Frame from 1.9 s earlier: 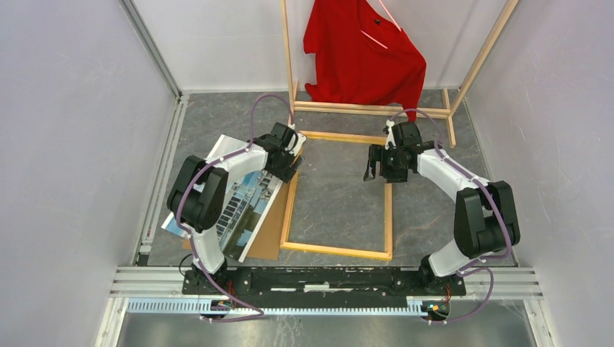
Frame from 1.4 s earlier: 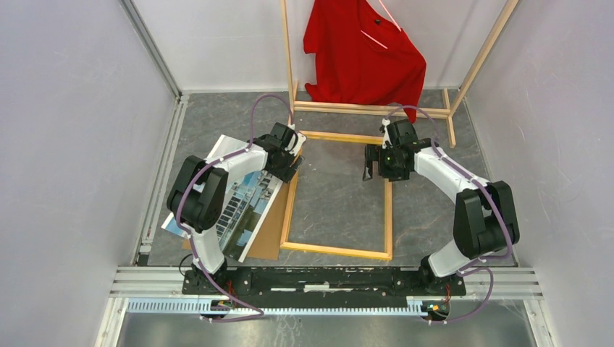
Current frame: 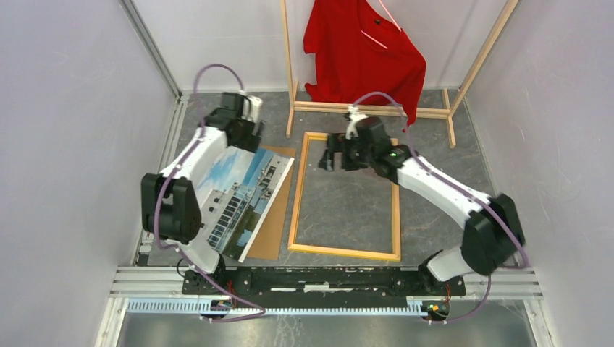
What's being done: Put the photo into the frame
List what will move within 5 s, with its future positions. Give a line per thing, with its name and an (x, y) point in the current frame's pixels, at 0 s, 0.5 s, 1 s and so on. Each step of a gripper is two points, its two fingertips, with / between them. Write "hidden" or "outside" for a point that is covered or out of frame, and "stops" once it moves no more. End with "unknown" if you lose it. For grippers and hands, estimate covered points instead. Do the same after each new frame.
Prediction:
robot's left gripper: (237, 141)/(257, 148) (169, 161)/(190, 163) (160, 175)/(180, 177) (164, 175)/(184, 177) (169, 177)/(189, 178) (166, 172)/(185, 173) (179, 169)/(197, 170) stops
robot's right gripper: (319, 162)/(341, 161) (258, 186)/(279, 183) (268, 196)/(290, 194) (264, 199)/(287, 198) (268, 190)/(289, 192) (271, 184)/(293, 186) (274, 172)/(296, 176) (275, 162)/(296, 169) (274, 161)/(292, 169) (274, 164)/(291, 171) (270, 160)/(284, 166)

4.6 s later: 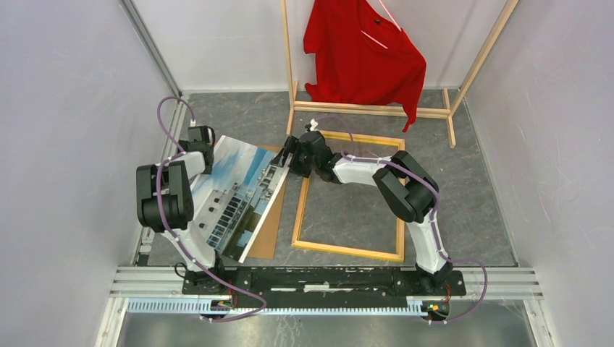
building photo print: (229, 196) (229, 196) (230, 195) (232, 193) (233, 193) (240, 189) (269, 173) (378, 138) (440, 158) (403, 203) (374, 201)
robot's right gripper: (273, 162)/(289, 169) (268, 160)/(282, 165) (270, 161)/(285, 166) (271, 160)/(284, 164) (274, 161)/(287, 164) (281, 164)/(283, 164) (299, 135)/(299, 135) (426, 123)/(426, 123) (398, 134)/(398, 134) (349, 175)/(349, 175) (326, 162)/(326, 162)

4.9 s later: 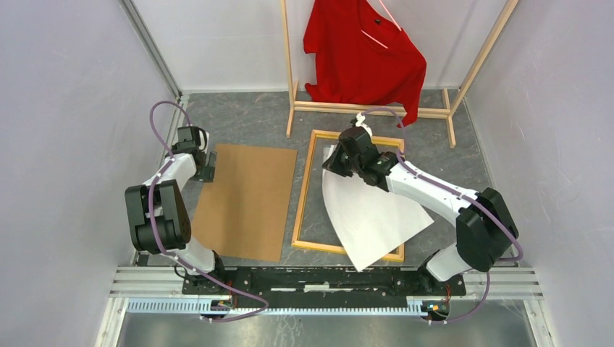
building photo print: (374, 201) (371, 195) (360, 191) (351, 190) stops
robot's left gripper: (178, 177)/(203, 180) (180, 177)/(205, 181) (182, 176)/(208, 180) (182, 178)/(208, 182) (184, 179)/(210, 183) (220, 161)/(245, 169) (223, 163)/(247, 171) (223, 165)/(247, 173) stops
robot's right gripper: (326, 164)/(326, 164) (342, 148)/(342, 148) (332, 147)/(332, 147) (320, 135)/(334, 152) (311, 103)/(329, 108) (341, 124)/(355, 123) (308, 136)/(312, 134) stops

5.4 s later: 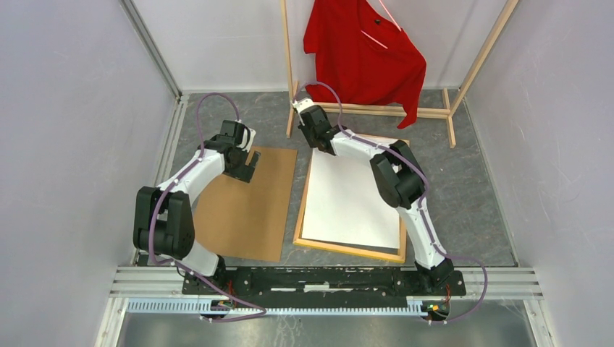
robot's left gripper: (221, 170)/(244, 178) (221, 171)/(244, 179) (243, 157)/(265, 167) (271, 165)/(290, 180) (288, 176)/(305, 191) (291, 177)/(307, 192) (289, 175)/(306, 190) (295, 179)/(311, 194) stops
robot's right gripper: (315, 137)/(317, 136) (323, 134)/(326, 132) (358, 129)/(370, 128) (385, 132)/(390, 133) (393, 136)/(397, 136) (394, 137)/(398, 138) (394, 139)/(398, 140) (394, 140)/(398, 140) (395, 142)/(399, 143) (397, 148)/(401, 148) (397, 143)/(400, 143)

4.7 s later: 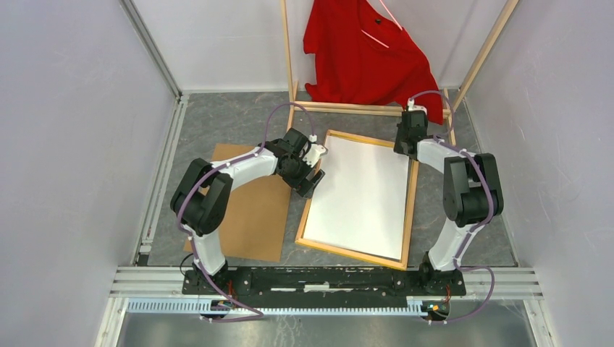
robot's right gripper: (401, 147)/(404, 148) (369, 138)/(373, 138) (324, 133)/(327, 132) (323, 138)/(326, 137) (322, 138)/(324, 137) (323, 140)/(324, 139) (324, 140)/(325, 140) (323, 140)/(325, 140) (324, 143)/(326, 142) (326, 143)/(328, 143) (330, 142)/(331, 142)

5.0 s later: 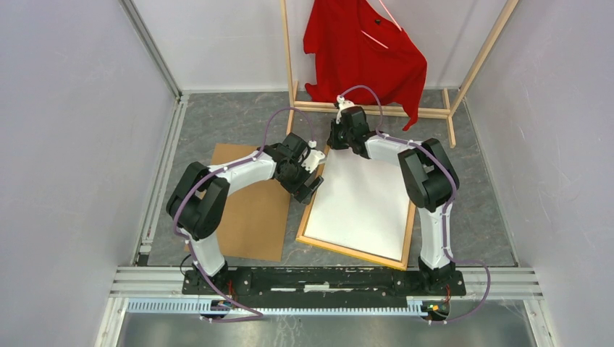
brown backing board: (245, 200) (245, 200) (245, 200) (245, 200) (245, 200) (245, 200) (243, 200) (239, 202) (224, 187) (227, 188) (234, 190)
robot's left gripper: (293, 187)/(308, 202) (293, 187)/(308, 202) (288, 184)/(305, 199) (201, 153)/(225, 159) (164, 189)/(187, 195) (174, 188)/(196, 194) (179, 187)/(200, 192) (186, 187)/(198, 190) (187, 185)/(198, 188) (194, 186)/(204, 189) (192, 177)/(213, 184)
robot's right gripper: (330, 142)/(331, 142) (332, 138)/(333, 138) (328, 133)/(333, 133) (286, 169)/(301, 165) (281, 199)/(302, 196) (274, 202)/(295, 202) (268, 198)/(287, 202) (265, 201)/(279, 208) (245, 177)/(248, 182) (241, 180)/(245, 186) (257, 192)/(257, 192)

